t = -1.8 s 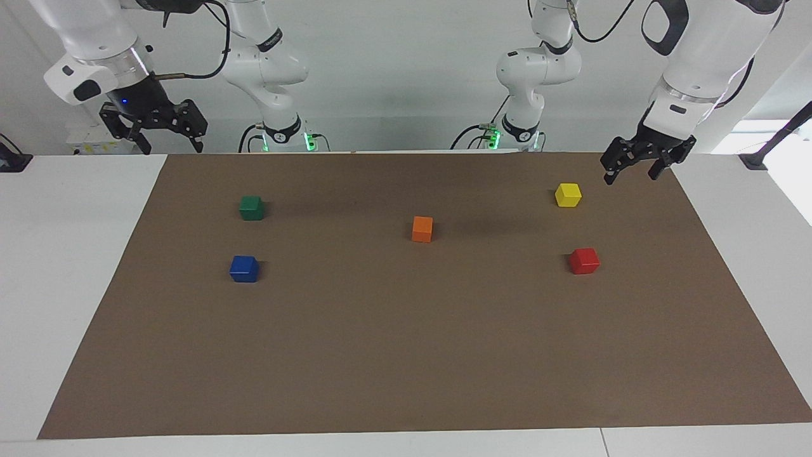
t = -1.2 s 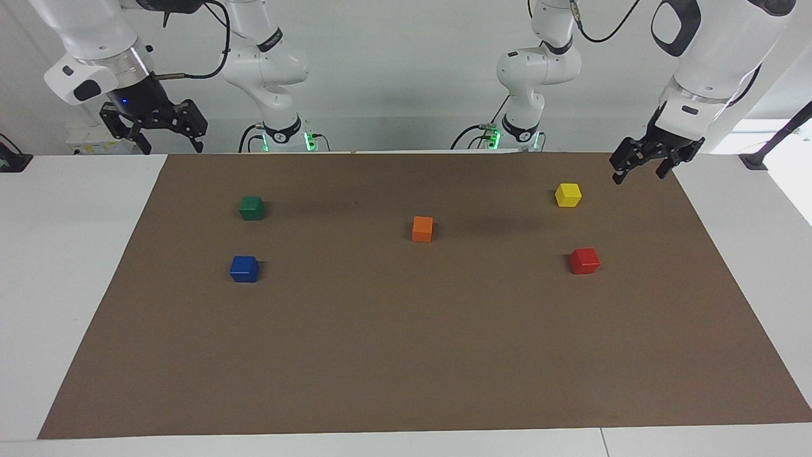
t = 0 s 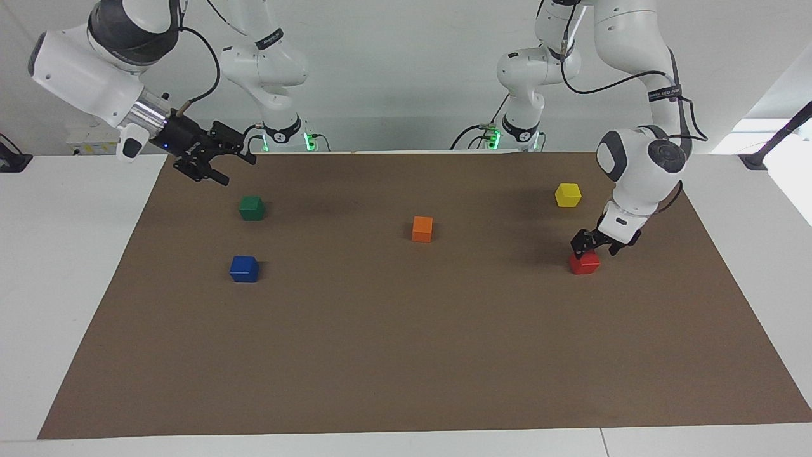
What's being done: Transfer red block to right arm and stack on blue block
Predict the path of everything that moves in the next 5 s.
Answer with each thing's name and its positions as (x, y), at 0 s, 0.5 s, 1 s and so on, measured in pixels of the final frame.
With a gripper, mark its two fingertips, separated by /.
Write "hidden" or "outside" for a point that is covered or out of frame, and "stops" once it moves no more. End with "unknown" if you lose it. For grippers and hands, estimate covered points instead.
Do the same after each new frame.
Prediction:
red block: (584, 261) (588, 255) (560, 222) (477, 162) (423, 154) (399, 145) (395, 145) (396, 146) (400, 149) (401, 149) (387, 143)
robot's left gripper: (579, 257)/(611, 253) (578, 262)/(599, 259) (568, 234)/(579, 223) (468, 165)/(474, 148) (419, 171)/(414, 151) (400, 154)/(395, 137) (395, 155)/(391, 139) (398, 155)/(393, 139) (400, 156)/(394, 137) (456, 178)/(442, 151) (521, 197)/(523, 174)
robot's right gripper: (230, 182)/(255, 162) (272, 193)/(278, 163) (326, 174)/(315, 142) (351, 165)/(327, 136) (375, 157)/(346, 133) (389, 161)/(359, 144) (405, 160)/(374, 142) (408, 154)/(389, 142) (410, 156)/(392, 144) (410, 156)/(393, 144) (402, 151)/(385, 137)

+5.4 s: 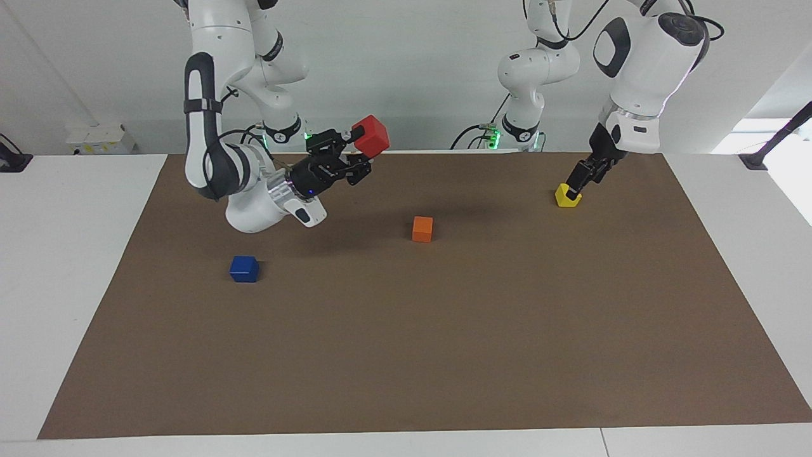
red block: (370, 136) (332, 114) (294, 127) (259, 172) (238, 213) (235, 250) (234, 257) stops
robot's left gripper: (571, 197)/(593, 181) (590, 205)/(626, 193) (588, 200)/(625, 188) (584, 198)/(622, 189) (580, 197)/(617, 190) stops
robot's right gripper: (382, 146)/(366, 130) (338, 119)/(332, 98) (291, 134)/(304, 118) (247, 174)/(272, 170) (224, 218)/(250, 218) (223, 251)/(246, 252) (223, 261)/(246, 262) (227, 262)/(250, 261) (228, 262)/(250, 262) (219, 261)/(255, 260) (201, 250)/(242, 247)

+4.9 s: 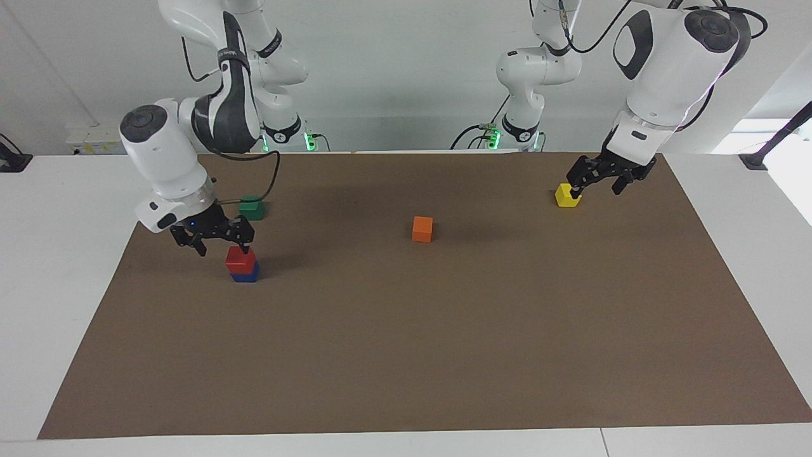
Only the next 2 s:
robot's right gripper: (206, 254)/(246, 252) (184, 208)/(229, 204) (170, 169)/(216, 165) (152, 166)/(200, 164) (153, 163)/(201, 161)

